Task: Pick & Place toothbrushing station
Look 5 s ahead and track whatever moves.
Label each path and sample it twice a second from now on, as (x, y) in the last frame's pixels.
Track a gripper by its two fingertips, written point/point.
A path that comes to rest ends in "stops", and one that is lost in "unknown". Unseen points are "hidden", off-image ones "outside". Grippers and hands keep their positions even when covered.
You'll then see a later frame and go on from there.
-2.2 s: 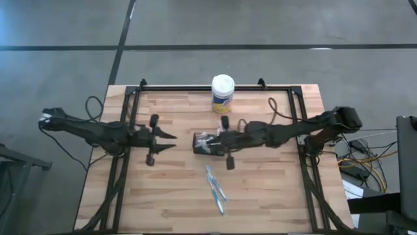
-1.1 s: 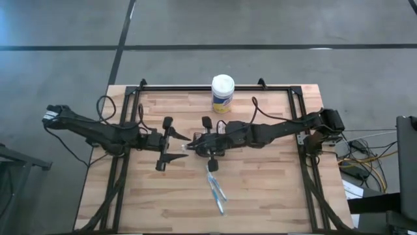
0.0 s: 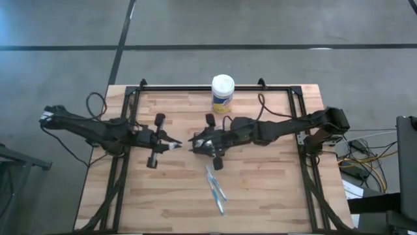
wrapped pale toothbrush: (178, 146) (165, 143) (152, 140) (154, 140) (167, 143) (178, 142) (189, 136) (198, 133) (201, 133) stops
robot's left gripper: (181, 142)/(180, 144) (157, 139)/(157, 141) (156, 142)/(155, 143) (155, 139)/(154, 141) (168, 140)/(168, 141) (185, 140)/(185, 142) (194, 135)/(194, 136) (199, 130)/(199, 131) (203, 132)/(203, 133) (205, 134)/(205, 137) (202, 128)/(202, 140)
robot's right gripper: (190, 150)/(189, 142) (226, 145)/(225, 140) (254, 144)/(254, 144) (259, 140)/(259, 140) stops

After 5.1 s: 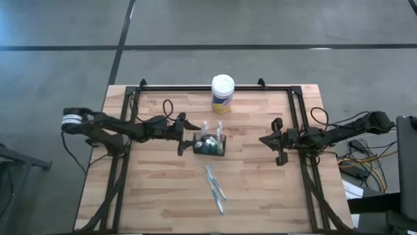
wrapped blue toothbrush: (216, 183) (216, 183) (216, 183) (216, 183) (216, 183) (216, 183) (216, 183) (218, 182) (222, 181) hidden (211, 171)
robot's left gripper: (202, 128)/(202, 140) (192, 123)/(192, 136) (155, 132)/(155, 133) (160, 136)/(160, 136) (160, 136)/(160, 136) (160, 138)/(160, 139) stops
robot's right gripper: (259, 139)/(259, 139) (259, 139)/(259, 139) (259, 141)/(259, 141) (245, 147)/(245, 147) (225, 180)/(225, 179) (216, 186)/(216, 184) (216, 185)/(220, 177) (216, 187)/(220, 179) (224, 185)/(227, 179) (226, 184)/(226, 183) (220, 175)/(220, 174)

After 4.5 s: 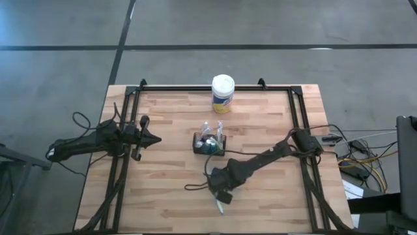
wrapped blue toothbrush: hidden (211, 171) (238, 154) (265, 138) (268, 136) (261, 133) (239, 134) (223, 134) (219, 135) (218, 137) (216, 139)
robot's right gripper: (226, 184)/(226, 183) (220, 175)/(220, 174) (237, 158)/(237, 157) (260, 143)/(260, 143) (263, 141)/(263, 140) (262, 134)/(262, 134) (234, 138)/(234, 137) (222, 137)/(222, 137) (219, 137)/(220, 137) (219, 142)/(219, 142) (217, 146)/(219, 143)

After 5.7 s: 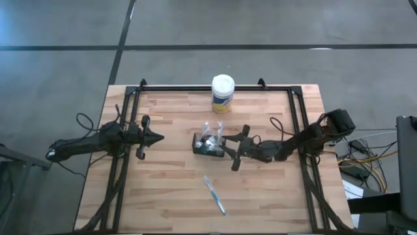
robot's right gripper: (219, 145)/(222, 137) (209, 141)/(213, 132) (210, 139)/(211, 136) (212, 137)/(213, 136) (218, 137)/(219, 137) (216, 142)/(218, 138) (221, 142)/(225, 133) (223, 174)/(225, 165) (211, 197)/(214, 188) (213, 198)/(217, 188) (211, 201)/(216, 192)

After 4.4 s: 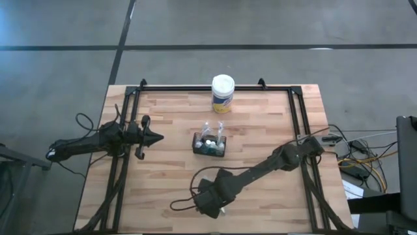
wrapped turquoise toothbrush: (215, 195) (214, 195) (214, 195) (213, 194) (207, 186) (204, 157) (199, 145) (193, 140) (190, 136) (187, 133) (185, 131)
robot's left gripper: (163, 137)/(163, 138) (163, 137)/(163, 138) (163, 137)/(163, 138) (163, 138)/(163, 138) (163, 138)/(163, 138) (159, 134)/(159, 135) (165, 136)/(163, 143) (169, 130)/(166, 141) (185, 127)/(182, 139) (190, 128)/(187, 140) (189, 131)/(188, 134)
robot's right gripper: (213, 198)/(216, 188) (211, 200)/(217, 190) (215, 203)/(220, 194) (218, 199)/(220, 196) (211, 188)/(211, 188) (202, 162)/(202, 161) (200, 147)/(200, 147) (193, 140)/(193, 140) (189, 137)/(189, 136) (188, 134)/(188, 133) (188, 134)/(188, 133)

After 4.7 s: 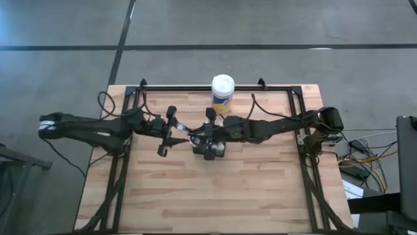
wrapped turquoise toothbrush: (186, 131) (183, 130) (180, 129) (177, 128) (191, 130) (195, 133) (198, 137) (198, 139) stops
robot's left gripper: (190, 128)/(188, 139) (189, 132)/(188, 133) (175, 127)/(175, 128) (177, 126)/(177, 127) (194, 128)/(194, 129) (198, 132)/(198, 133) (203, 136)/(203, 137) (202, 134)/(202, 139) (200, 129)/(200, 139) (192, 124)/(192, 135) (198, 135)/(198, 135)
robot's right gripper: (188, 133)/(188, 133) (188, 134)/(188, 133) (202, 134)/(202, 124) (230, 142)/(230, 136) (244, 141)/(244, 141) stops

